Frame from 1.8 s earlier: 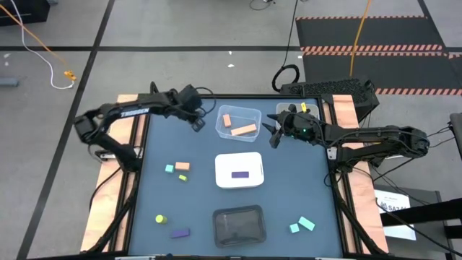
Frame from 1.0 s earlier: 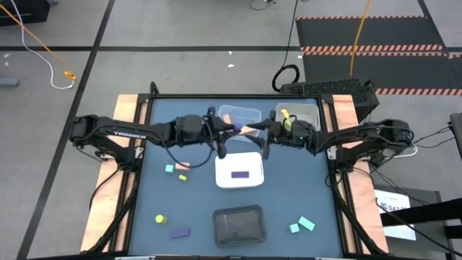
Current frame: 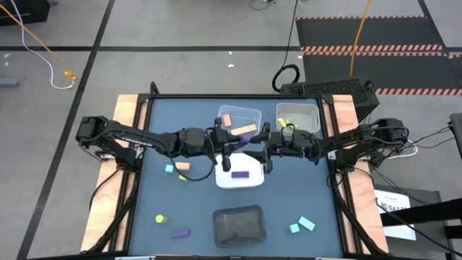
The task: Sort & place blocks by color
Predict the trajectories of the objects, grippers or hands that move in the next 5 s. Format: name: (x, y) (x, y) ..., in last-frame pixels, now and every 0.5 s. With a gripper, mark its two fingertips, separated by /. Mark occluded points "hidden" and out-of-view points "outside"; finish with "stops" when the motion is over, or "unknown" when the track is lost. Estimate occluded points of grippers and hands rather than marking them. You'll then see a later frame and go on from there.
flat purple block: (245, 139) (245, 140) (245, 141) (246, 142) (247, 144) (245, 165) (242, 172) (239, 180) (236, 188) stops
robot's left gripper: (246, 138)/(247, 141) (247, 139)/(248, 142) (247, 140)/(248, 144) (247, 144)/(248, 147) (235, 142)/(239, 152) (198, 160)/(201, 168) (187, 163)/(189, 172) (176, 158)/(178, 167) (177, 160)/(178, 169) (182, 162)/(181, 171) (185, 161)/(185, 170)
robot's right gripper: (243, 151)/(243, 141) (243, 148)/(243, 141) (237, 149)/(237, 142) (234, 148)/(234, 146) (241, 151)/(241, 149) (242, 172)/(243, 171) (240, 180)/(241, 175) (241, 178)/(240, 168) (247, 169)/(245, 159) (246, 157)/(247, 147) (247, 153)/(247, 144)

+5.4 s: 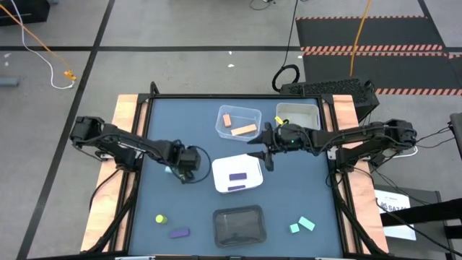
short orange block: hidden (216, 131) (230, 109) (233, 112) (231, 120) (227, 129) stops
robot's left gripper: (187, 160)/(189, 164) (217, 124)/(220, 130) (226, 103)/(230, 109) (234, 109)/(237, 114) (230, 114)/(236, 120) (216, 120)/(223, 127) (170, 154)/(178, 160) (163, 164)/(172, 167) (167, 167)/(175, 170) stops
robot's right gripper: (247, 153)/(247, 143) (248, 140)/(250, 131) (252, 134)/(255, 126) (253, 130)/(257, 121) stops

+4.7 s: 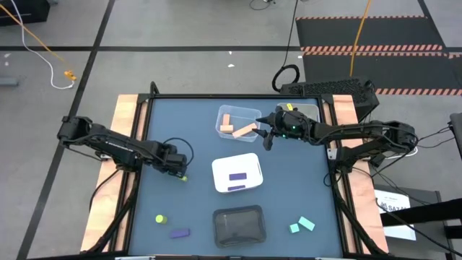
teal cube: hidden hidden hidden hidden hidden hidden (219, 137) (227, 163) (232, 190) (233, 219) (227, 225)
robot's left gripper: (168, 167)/(173, 170) (166, 166)/(174, 170) (169, 159)/(176, 166) (174, 161)/(178, 165) (182, 152)/(186, 156) (212, 133)/(215, 136) (221, 131)/(223, 136) (228, 154)/(228, 159) (238, 194)/(238, 201) (240, 219)/(239, 228) (238, 221)/(237, 232)

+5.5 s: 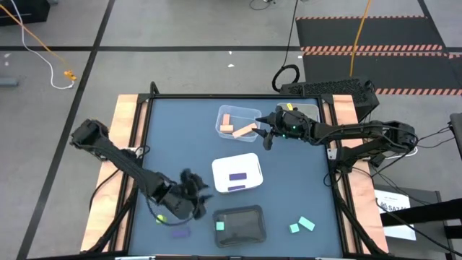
small yellow-green block: hidden hidden (183, 178) (183, 177) (191, 174) (213, 178) (231, 174) (237, 156) (243, 138) (250, 142) (254, 143)
robot's left gripper: (209, 186)/(213, 195) (185, 172)/(195, 177) (178, 172)/(190, 177) (182, 177)/(188, 180) (190, 173)/(195, 175) (221, 177)/(224, 182) (232, 171)/(234, 179) (236, 144)/(239, 151) (243, 134)/(245, 141) (255, 139)/(256, 146) (255, 137)/(256, 145)
robot's right gripper: (252, 128)/(255, 119) (252, 127)/(255, 119) (252, 127)/(255, 119) (252, 127)/(255, 119) (252, 127)/(255, 119) (251, 127)/(255, 119) (248, 135)/(249, 133) (248, 129)/(248, 131) (248, 131)/(248, 131) (250, 140)/(247, 139) (248, 141)/(247, 141)

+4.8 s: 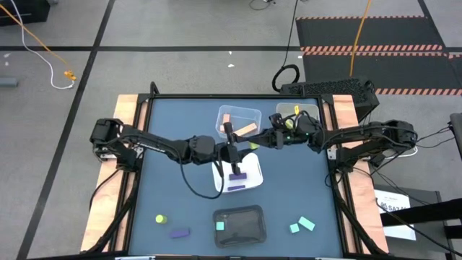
small yellow-green block: (254, 144) (255, 140) (255, 135) (265, 124) (280, 110) hidden hidden hidden hidden hidden hidden
robot's left gripper: (255, 138)/(257, 146) (254, 134)/(256, 143) (250, 125)/(253, 134) (242, 114)/(247, 122) (236, 125)/(242, 133) (218, 170)/(223, 176) (182, 212)/(188, 217) (157, 216)/(165, 219) (156, 215)/(164, 218) (157, 217)/(165, 220) (159, 217)/(165, 220)
robot's right gripper: (249, 141)/(247, 141) (249, 139)/(248, 139) (250, 134)/(250, 134) (257, 123)/(257, 123) (278, 105)/(278, 104) (295, 114)/(297, 113) (292, 116)/(298, 111) stops

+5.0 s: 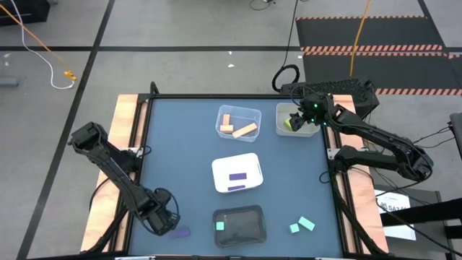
yellow-green cylinder: hidden (188, 162) (220, 156) (238, 152) (245, 151) (243, 144) (244, 139) (243, 139) (248, 126) (258, 112) (284, 113)
robot's left gripper: (159, 217)/(165, 220) (184, 162)/(189, 165) (222, 140)/(225, 147) (241, 154)/(241, 162) (242, 148)/(243, 155) (240, 140)/(243, 147) (240, 136)/(243, 143) (240, 133)/(244, 144) (226, 124)/(236, 137) (222, 141)/(232, 151) (217, 169)/(225, 179)
robot's right gripper: (290, 114)/(298, 109) (281, 112)/(287, 107) (271, 114)/(273, 108) (263, 136)/(260, 131) (249, 148)/(247, 144) (246, 147)/(244, 143) (246, 142)/(245, 138) (245, 140)/(245, 137) (250, 123)/(251, 120) (259, 112)/(260, 109) (284, 113)/(288, 111)

